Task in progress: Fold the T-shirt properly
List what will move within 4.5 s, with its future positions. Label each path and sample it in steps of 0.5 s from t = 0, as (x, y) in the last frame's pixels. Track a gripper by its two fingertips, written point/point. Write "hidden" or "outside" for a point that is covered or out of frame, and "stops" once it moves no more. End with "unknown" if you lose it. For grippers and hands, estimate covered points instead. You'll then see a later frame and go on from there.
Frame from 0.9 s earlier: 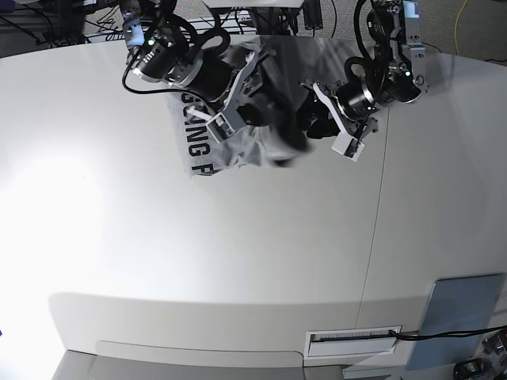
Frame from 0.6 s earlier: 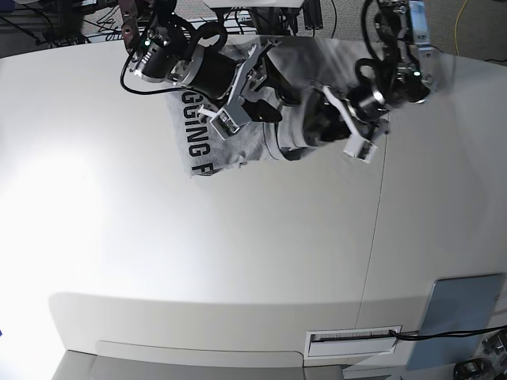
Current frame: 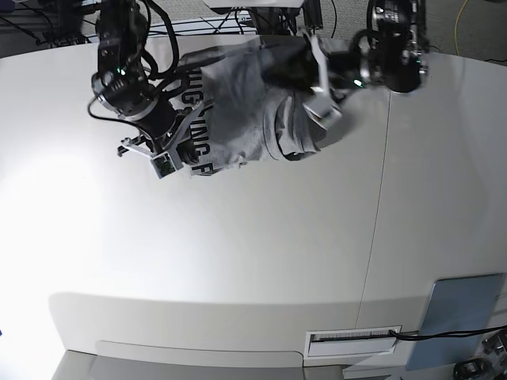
grey T-shirt with black lettering: (242, 108) (242, 108) (249, 150) (262, 155) (268, 158) (278, 155) (288, 152) stops
robot's left gripper: (267, 82)/(265, 80) (265, 70)/(264, 67) (299, 153)/(297, 152) (305, 188)/(303, 186) (328, 161)/(326, 160) (365, 131)/(363, 130) (427, 96)/(426, 96) (448, 16)/(448, 16) outside outside
robot's right gripper: (197, 152)/(196, 152) (187, 160)/(187, 160) (186, 131)/(186, 131) (224, 106)/(224, 106) (177, 154)/(176, 154) (244, 104)/(244, 104) (188, 90)/(188, 90) (109, 0)/(109, 1) outside outside

